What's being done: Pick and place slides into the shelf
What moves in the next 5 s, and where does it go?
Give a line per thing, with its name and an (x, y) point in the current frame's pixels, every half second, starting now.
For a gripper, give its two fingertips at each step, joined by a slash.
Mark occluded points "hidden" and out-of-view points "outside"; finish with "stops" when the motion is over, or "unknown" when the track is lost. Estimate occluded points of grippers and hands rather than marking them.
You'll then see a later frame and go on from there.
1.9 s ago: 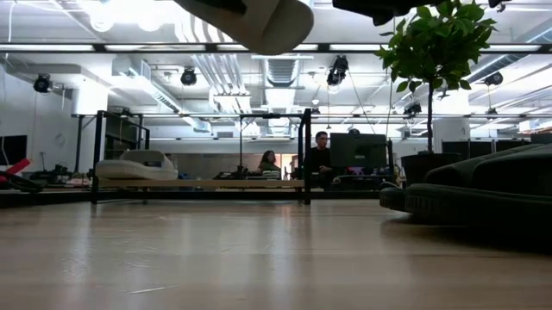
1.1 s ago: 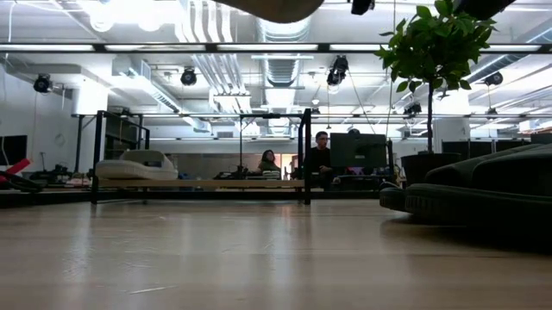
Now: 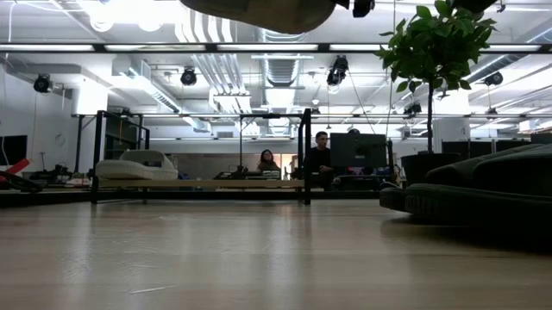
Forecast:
white slide sandal: (258, 3) (260, 4) (260, 7) (266, 18) (271, 24) (275, 49) (263, 60) (251, 72) (241, 68) (234, 49) (228, 43)
robot's left gripper: outside outside outside outside/(280, 1) outside/(256, 4) outside (196, 1)/outside (213, 21)/(215, 27) (215, 35)/(216, 53) (228, 9)/(232, 27) (235, 11)/(239, 27)
robot's right gripper: outside outside outside outside outside (300, 18)/(300, 18) (291, 33)/(291, 33) (269, 56)/(269, 56) (268, 42)/(268, 42) (266, 23)/(266, 23) (262, 12)/(262, 12)

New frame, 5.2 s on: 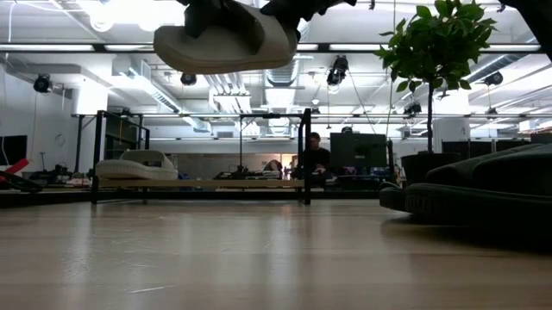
white slide sandal: (226, 41) (222, 40) (196, 37) (181, 30) (179, 45) (190, 55) (196, 51) (206, 40) (215, 27) (233, 33) (238, 35)
robot's left gripper: (236, 13)/(238, 23) (236, 20)/(236, 20) (217, 17)/(217, 17) (192, 13)/(192, 13) (181, 35)/(181, 35) (182, 47)/(182, 47) (185, 39)/(185, 39) (192, 27)/(192, 27) (200, 8)/(200, 8) (217, 19)/(217, 19) (224, 24)/(224, 24)
robot's right gripper: (263, 12)/(263, 12) (263, 13)/(262, 14) (265, 25)/(264, 31) outside/(277, 4) (272, 16)/(270, 19) (261, 23)/(261, 24) (276, 10)/(278, 13) (264, 14)/(268, 26) (264, 10)/(270, 29) (267, 0)/(272, 19) outside/(276, 13)

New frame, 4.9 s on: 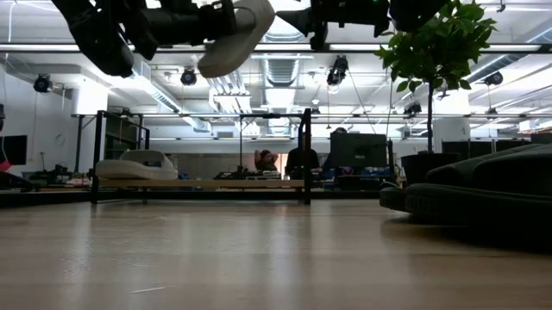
white slide sandal: (238, 34) (237, 36) (239, 38) (239, 41) (243, 48) (249, 58) (239, 68) (212, 96) (197, 109) (198, 98) (198, 98)
small potted tree: (434, 93) (434, 93) (434, 93) (434, 93) (434, 93) (434, 93) (434, 93) (434, 93) (425, 93) stops
robot's left gripper: (222, 24)/(222, 24) (224, 17)/(224, 17) (226, 17)/(226, 17) (228, 17)/(228, 17) (229, 20)/(232, 20) (210, 25)/(226, 27) (186, 19)/(200, 23) (172, 18)/(186, 27) (169, 29)/(180, 46) (181, 42)/(185, 64) (187, 45)/(190, 67)
robot's right gripper: outside/(276, 11) (274, 4)/(279, 21) (274, 6)/(279, 22) (275, 19)/(276, 21) (277, 24)/(278, 25) (280, 29)/(280, 30) (265, 44)/(266, 45) (234, 74)/(234, 75) (219, 95)/(220, 96) (219, 86)/(220, 87) (219, 84)/(219, 85)

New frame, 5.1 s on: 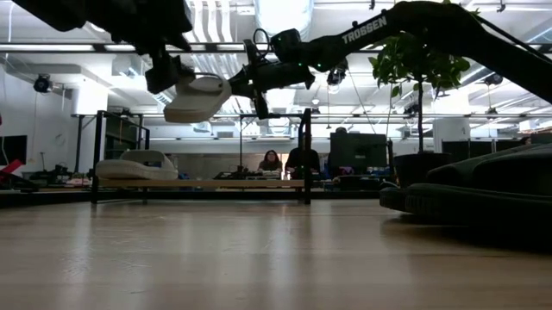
white slide sandal: (198, 98) (196, 97) (194, 95) (194, 91) (196, 86) (196, 87) (193, 115) (194, 149) (185, 162) (182, 163) (180, 164)
robot's left gripper: (188, 50)/(191, 72) (188, 60)/(193, 81) (191, 61)/(194, 74) (196, 64)/(196, 65) (194, 62)/(194, 62) (195, 77)/(195, 77) (189, 108)/(189, 108) (201, 141)/(201, 141) (194, 149)/(194, 149) (189, 155)/(189, 155) (190, 155)/(190, 155)
robot's right gripper: (219, 84)/(219, 85) (216, 81)/(216, 82) (214, 79)/(215, 81) (215, 78)/(215, 81) (233, 60)/(235, 71) (244, 11)/(245, 22) outside outside/(252, 9) stops

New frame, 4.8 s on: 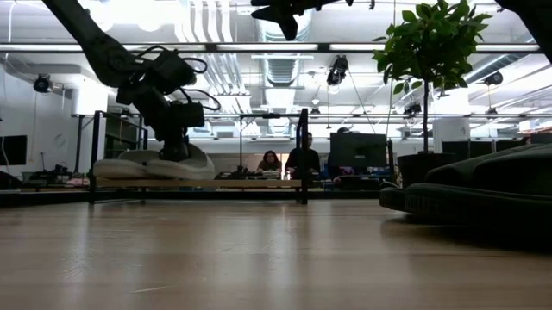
robot's left gripper: (188, 156)/(188, 156) (188, 157)/(188, 157) (187, 156)/(187, 161) (188, 158)/(189, 168) (190, 144)/(192, 153) (188, 131)/(190, 133) (197, 81)/(196, 79) (190, 20)/(190, 19) (165, 2)/(165, 2) outside (116, 7)/(116, 7)
robot's right gripper: (252, 3)/(252, 12) (252, 4)/(252, 13) (253, 7)/(253, 15) (253, 8)/(253, 15) (253, 13)/(253, 20) (253, 13)/(253, 20) (259, 23)/(259, 28) (262, 5)/(261, 9) outside/(285, 2) outside (319, 16)/(319, 20)

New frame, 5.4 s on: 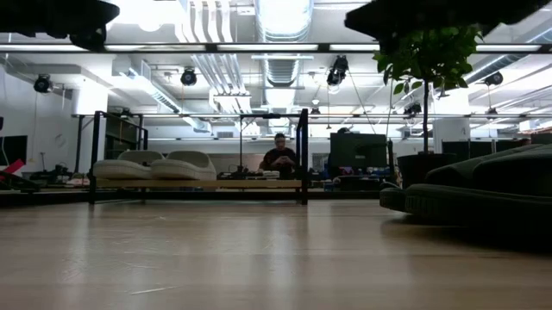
robot's left gripper: (123, 19)/(123, 19) (125, 16)/(125, 16) (125, 14)/(125, 14) (129, 3)/(129, 3) (131, 7)/(131, 7) (131, 7)/(131, 7) (132, 8)/(132, 8) (132, 8)/(132, 8) (132, 10)/(132, 10) stops
robot's right gripper: (346, 19)/(345, 23) (382, 37)/(378, 43) (375, 80)/(370, 83) (461, 53)/(447, 78) (477, 90)/(485, 115) (508, 119)/(522, 136) (495, 150)/(511, 161) (483, 161)/(500, 172) (465, 159)/(480, 170) (467, 170)/(476, 176) (470, 172)/(470, 173)

